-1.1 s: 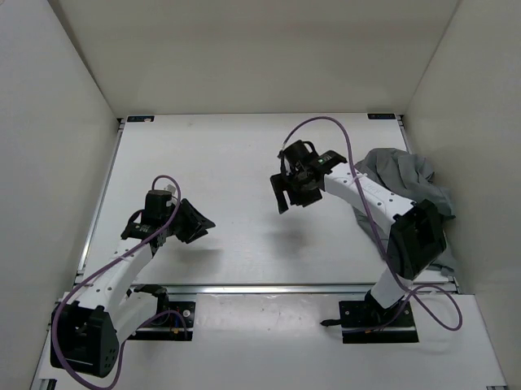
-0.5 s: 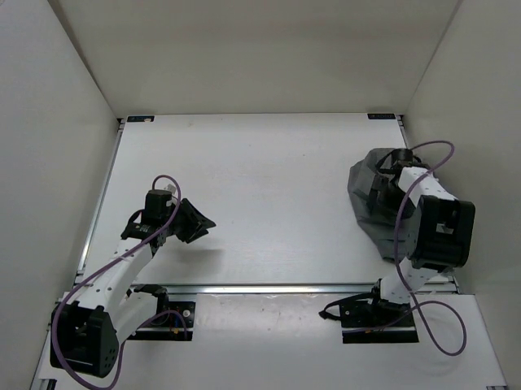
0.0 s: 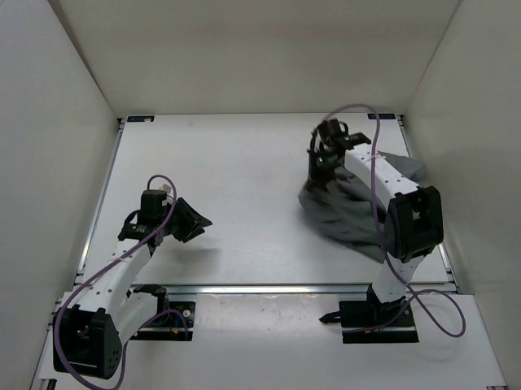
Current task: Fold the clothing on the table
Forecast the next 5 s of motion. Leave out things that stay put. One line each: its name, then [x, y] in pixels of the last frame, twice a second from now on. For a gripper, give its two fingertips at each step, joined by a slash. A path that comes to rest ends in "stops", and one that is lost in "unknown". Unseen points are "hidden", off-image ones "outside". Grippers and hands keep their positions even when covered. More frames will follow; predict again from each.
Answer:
grey pleated skirt: [361, 205] [270, 182] [269, 195] [270, 198] [263, 201] [226, 215] [230, 227] [234, 227] [244, 185] [256, 138] [254, 163]
left gripper: [212, 223]/[204, 232] [207, 216]/[199, 225] [210, 219]/[201, 227] [206, 215]/[196, 224] [194, 204]/[185, 214] [186, 196]/[176, 207] [197, 208]/[187, 217] [203, 217]/[195, 224] [204, 197]/[199, 201] [208, 160]/[204, 163] [205, 126]/[202, 129]
right gripper: [310, 188]/[317, 188] [314, 181]/[319, 183] [291, 222]/[306, 223] [243, 245]/[259, 245] [218, 205]/[228, 204] [246, 215]/[251, 215] [281, 241]/[284, 243] [283, 237]/[287, 239] [291, 208]/[295, 210] [304, 157]/[307, 159] [309, 117]/[312, 120]

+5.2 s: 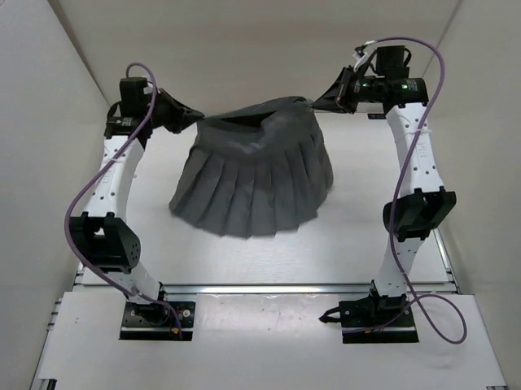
grey pleated skirt: [254, 171] [261, 170] [270, 198] [270, 199] [264, 195] [257, 192] [258, 192] [267, 192] [287, 197] [262, 200] [258, 198]
left gripper: [204, 115]/[201, 119] [216, 205]/[212, 209] [225, 234]/[213, 241] [224, 236]/[219, 240] [218, 200]/[214, 204] [212, 170]/[207, 175] [209, 198]/[200, 207] [217, 214]/[212, 219] [242, 220]/[236, 225] [232, 216]/[227, 222] [206, 198]/[198, 207]
right gripper: [311, 105]/[314, 108] [320, 203]/[323, 206] [318, 237]/[321, 240] [321, 241]/[324, 244] [320, 203]/[326, 206] [320, 171]/[329, 176] [319, 196]/[330, 205] [323, 196]/[329, 198] [336, 190]/[341, 191] [257, 205]/[262, 205] [236, 210]/[243, 210]

